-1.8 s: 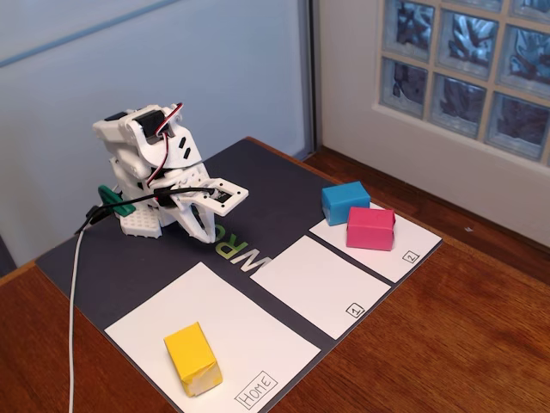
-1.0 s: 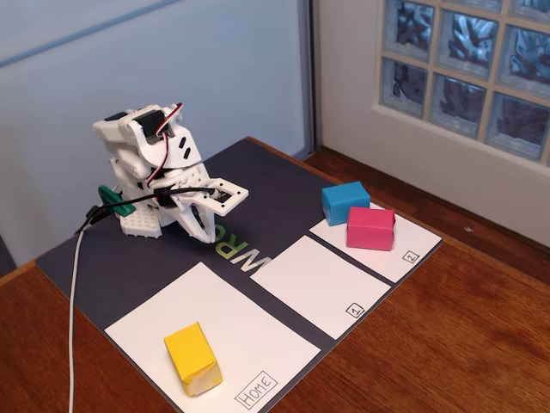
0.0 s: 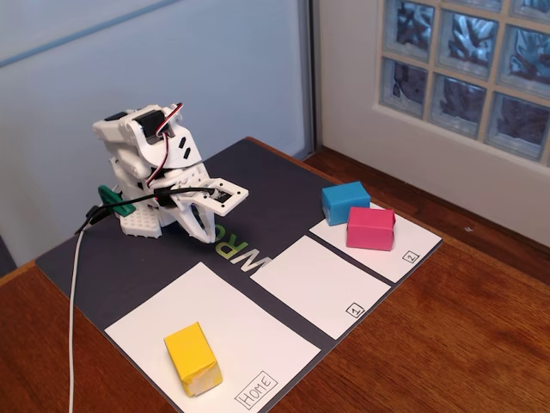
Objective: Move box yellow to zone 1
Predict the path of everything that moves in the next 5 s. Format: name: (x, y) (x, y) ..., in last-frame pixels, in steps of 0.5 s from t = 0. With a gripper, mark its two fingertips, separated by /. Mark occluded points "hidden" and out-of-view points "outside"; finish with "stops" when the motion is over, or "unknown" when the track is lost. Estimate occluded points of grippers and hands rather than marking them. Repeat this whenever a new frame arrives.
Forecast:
gripper: (204, 245)/(204, 245) (204, 245)/(204, 245) (201, 247)/(201, 247) (213, 252)/(213, 252) (228, 233)/(228, 233) (206, 234)/(206, 234) (182, 281)/(182, 281) (187, 304)/(187, 304) (197, 334)/(186, 340) (206, 339)/(147, 374) (214, 348)/(155, 382)

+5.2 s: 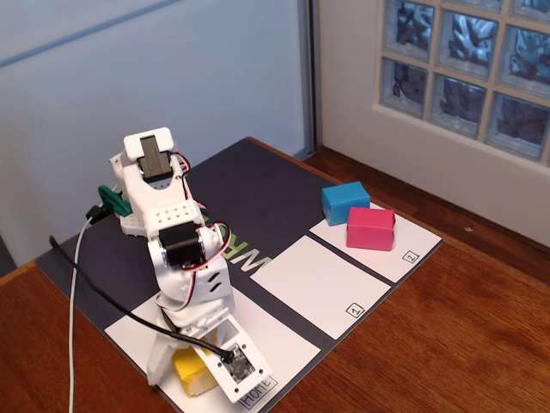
yellow box: (193, 359) (198, 355) (203, 329) (228, 248) (252, 212) (272, 211) (295, 247) (315, 255) (315, 259) (309, 264) (308, 265)
gripper: (215, 350)/(157, 385) (216, 356)/(189, 372) (215, 329)/(188, 345) (240, 244)/(214, 259) (265, 201)/(242, 215) (278, 211)/(255, 224) (310, 252)/(289, 265) (327, 257)/(308, 271) (327, 262)/(307, 276) (323, 267)/(291, 290) (335, 250)/(299, 277)

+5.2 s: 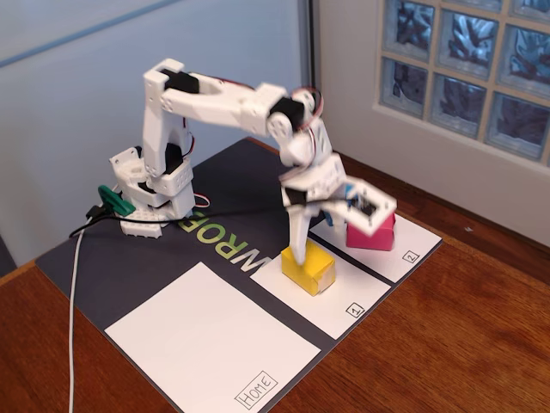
gripper: (341, 236)/(306, 265) (322, 198)/(300, 219) (245, 212)/(245, 212) (204, 225)/(204, 225) (208, 236)/(208, 236) (201, 253)/(201, 253) stops

